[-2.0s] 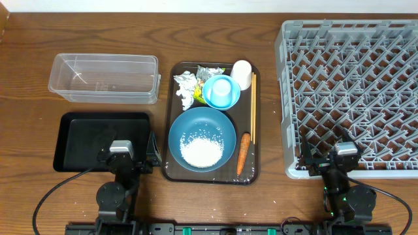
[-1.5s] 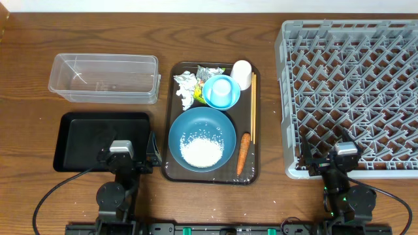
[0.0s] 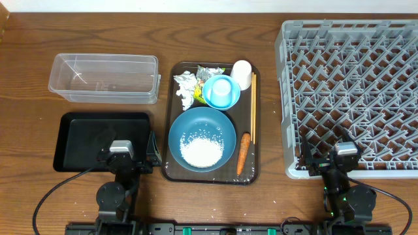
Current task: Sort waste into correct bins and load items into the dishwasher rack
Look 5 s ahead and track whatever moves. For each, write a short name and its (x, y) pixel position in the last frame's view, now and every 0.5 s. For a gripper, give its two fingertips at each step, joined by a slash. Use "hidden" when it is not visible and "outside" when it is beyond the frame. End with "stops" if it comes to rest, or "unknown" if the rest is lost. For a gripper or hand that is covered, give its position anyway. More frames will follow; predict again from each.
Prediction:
left gripper: (108, 131)/(153, 132) (108, 131)/(153, 132) (112, 131)/(157, 134) (154, 134)/(181, 149) (173, 143)/(183, 148) (194, 134)/(200, 144) (222, 130)/(222, 149) (231, 136)/(236, 154) (225, 146)/(244, 156) (225, 149)/(242, 160) (225, 149)/(242, 160)

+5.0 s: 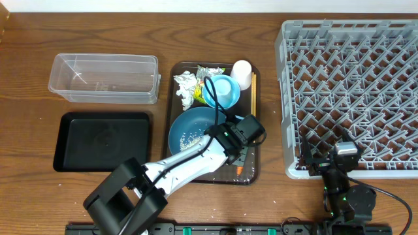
large blue plate: (202, 139) (202, 139) (202, 139) (202, 139) (198, 142) (199, 140) (179, 125) (150, 117) (137, 120) (137, 117) (132, 115)
white rice: (201, 151) (201, 151) (201, 151) (201, 151) (197, 154) (199, 153) (191, 146) hidden (137, 136) (135, 133) (127, 133)
left gripper: (225, 149)/(242, 160) (227, 151)/(244, 164) (227, 151)/(242, 164) (227, 151)/(241, 163) (227, 153)/(233, 157) (227, 150)/(233, 155) (206, 131)/(212, 135) (177, 115)/(182, 118) (159, 109)/(165, 112) (153, 100)/(158, 103) (138, 95)/(142, 97)

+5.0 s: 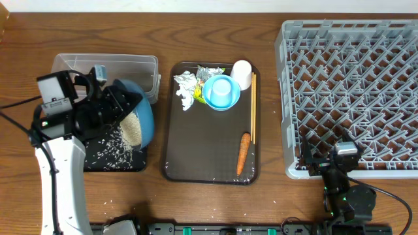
large blue plate: (132, 115) (123, 116) (112, 116) (111, 118) (103, 122) (100, 121) (108, 129) (127, 140) (143, 133) (176, 134) (189, 132)
white rice: (127, 133) (121, 139) (121, 147) (120, 148) (120, 145) stops
left gripper: (138, 95)/(142, 97) (122, 95)/(126, 97) (105, 96)/(109, 99) (102, 97)/(105, 100) (94, 101)/(97, 104) (89, 101)/(93, 103) (99, 108)/(102, 111) (131, 126)/(135, 129) (153, 121)/(157, 125) (196, 124)/(201, 128) (214, 126)/(220, 129)

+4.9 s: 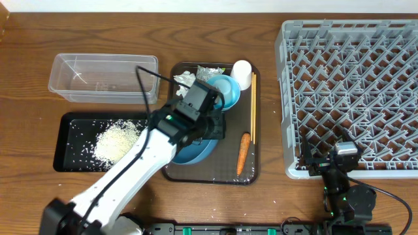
large blue plate: (189, 132) (190, 133) (197, 137) stops
left gripper: (214, 126)/(220, 129) (216, 127)/(221, 130) (216, 128)/(226, 131) (229, 139)/(244, 149) (234, 145)/(250, 154) (235, 149)/(252, 157) (235, 152)/(253, 159) (237, 153)/(252, 159) (238, 154)/(251, 159) (239, 155)/(250, 158) (240, 151)/(251, 155)

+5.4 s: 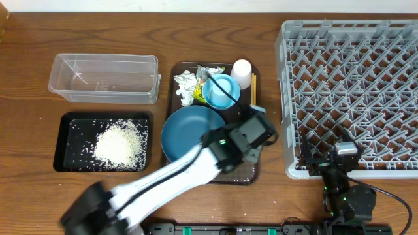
orange carrot: hidden hidden (103, 140) (113, 144) stops
left gripper: (241, 149)/(251, 153) (167, 138)/(169, 145) (105, 134)/(100, 144) (117, 136)/(108, 148) (124, 123)/(112, 143) (133, 120)/(120, 137) (163, 115)/(159, 133) (120, 119)/(117, 136) (57, 125)/(53, 142) (31, 127)/(27, 144) (31, 127)/(27, 144)
right gripper: (304, 137)/(344, 131) (304, 137)/(344, 131) (304, 137)/(344, 131) (304, 137)/(344, 131) (304, 137)/(344, 131) (304, 137)/(344, 131) (304, 137)/(344, 131) (298, 139)/(338, 130) (291, 141)/(330, 129) (287, 153)/(321, 130) (288, 149)/(319, 113)

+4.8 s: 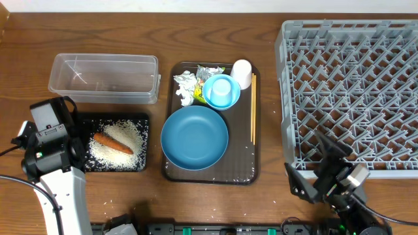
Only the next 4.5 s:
white cup: (241, 74) (241, 74) (241, 74) (241, 74) (241, 74) (241, 71) (241, 67) (280, 38) hidden (413, 107)
right gripper: (285, 164)/(316, 131) (291, 126)/(324, 87) (241, 67)/(259, 43) (228, 78)/(223, 64) (228, 70)/(253, 69) (230, 68)/(253, 67) (232, 65)/(252, 64) (274, 43)/(290, 34) outside outside

